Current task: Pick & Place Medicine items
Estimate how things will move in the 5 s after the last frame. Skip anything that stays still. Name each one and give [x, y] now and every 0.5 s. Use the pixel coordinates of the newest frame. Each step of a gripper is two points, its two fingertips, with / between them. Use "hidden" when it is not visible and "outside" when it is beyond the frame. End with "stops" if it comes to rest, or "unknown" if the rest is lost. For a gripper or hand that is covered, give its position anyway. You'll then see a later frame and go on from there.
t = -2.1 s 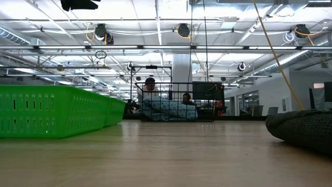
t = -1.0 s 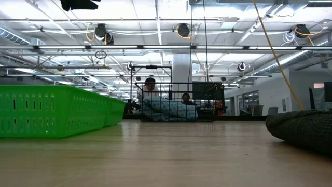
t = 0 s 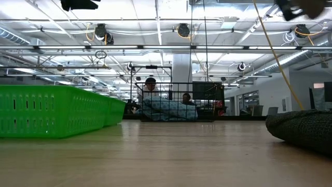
tan bandage roll: [312, 3] [239, 12] [197, 30] [177, 53] [169, 54] [168, 47] [168, 27] [168, 11] [167, 12] [166, 12] [168, 17]
robot's left gripper: [100, 7]/outside [100, 7]/outside outside [122, 32]/[130, 23] [158, 43]/[161, 36] [162, 47]/[165, 39] [168, 34]/[168, 32] [158, 8]/[157, 6] [158, 7]/[157, 5] [158, 8]/[158, 6] [159, 14]/[159, 10]
robot's right gripper: outside [225, 17]/[223, 20] [200, 41]/[199, 42] [183, 62]/[182, 63] [177, 62]/[177, 62] [175, 58]/[175, 59] [187, 54]/[188, 56] [199, 37]/[201, 41] [186, 10]/[186, 20] [176, 13]/[177, 20] [178, 15]/[178, 16]

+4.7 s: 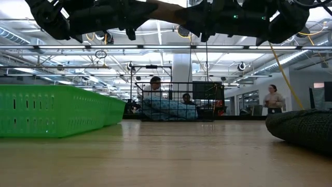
tan bandage roll: [166, 12] [170, 21] [174, 30] [176, 35] [176, 39] [175, 35] [176, 33] [150, 34] [125, 58] [114, 86] [111, 86]
robot's left gripper: [158, 8]/[158, 6] [158, 20]/[157, 12] [136, 38]/[138, 31] [164, 36]/[164, 30] [172, 36]/[173, 31] [182, 41]/[183, 34] [182, 40]/[183, 38] [152, 36]/[153, 34] [126, 65]/[128, 63] [121, 96]/[125, 93] [118, 90]/[122, 87]
robot's right gripper: [176, 15]/[177, 20] [181, 17]/[181, 18] [187, 31]/[187, 31] [187, 36]/[187, 36] [188, 38]/[188, 38] [187, 36]/[187, 36] [187, 35]/[187, 37] [204, 23]/[203, 26] [208, 21]/[207, 24] stops

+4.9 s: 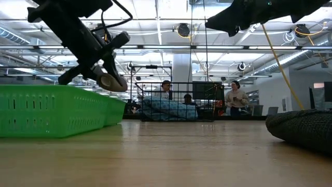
tan bandage roll: [113, 83] [106, 98] hidden hidden hidden hidden hidden hidden hidden hidden hidden
robot's left gripper: [120, 88]/[123, 86] [114, 105]/[118, 103] [110, 112]/[121, 106] [107, 111]/[125, 102] [119, 71]/[132, 57] outside outside outside outside outside [96, 1]/outside
robot's right gripper: [208, 22]/[207, 24] [207, 22]/[207, 24] [207, 21]/[207, 24] [207, 22]/[207, 24] [208, 23]/[207, 25] [215, 25]/[214, 28] [239, 15]/[237, 18] [242, 24]/[240, 27] [241, 26]/[239, 29] stops

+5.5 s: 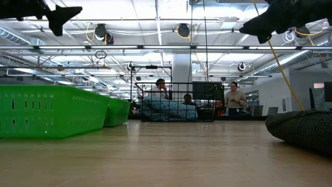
robot's left gripper: [84, 8]/outside [85, 27]/[81, 10] [85, 37]/[82, 20] [84, 42]/[82, 28] [84, 40]/[81, 28] [81, 36]/[78, 24] stops
robot's right gripper: [242, 25]/[241, 28] [258, 1]/[254, 5] outside/[257, 2] outside/[256, 2] outside/[254, 5] outside/[259, 3] outside/[255, 3] outside outside outside outside

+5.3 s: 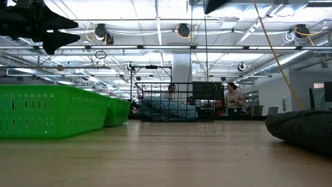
black bandage roll: [307, 131] [297, 129] [286, 127] [297, 128] [298, 129] [295, 129] [299, 129] [298, 129] [276, 127] [254, 125] [237, 123]
robot's right gripper: outside/[208, 11] [314, 86]/[278, 90] [264, 113]/[251, 105] [193, 81]/[200, 79] outside outside outside [324, 83]/[272, 76] [281, 115]/[248, 101] [207, 104]/[204, 97] [232, 96]/[217, 95]

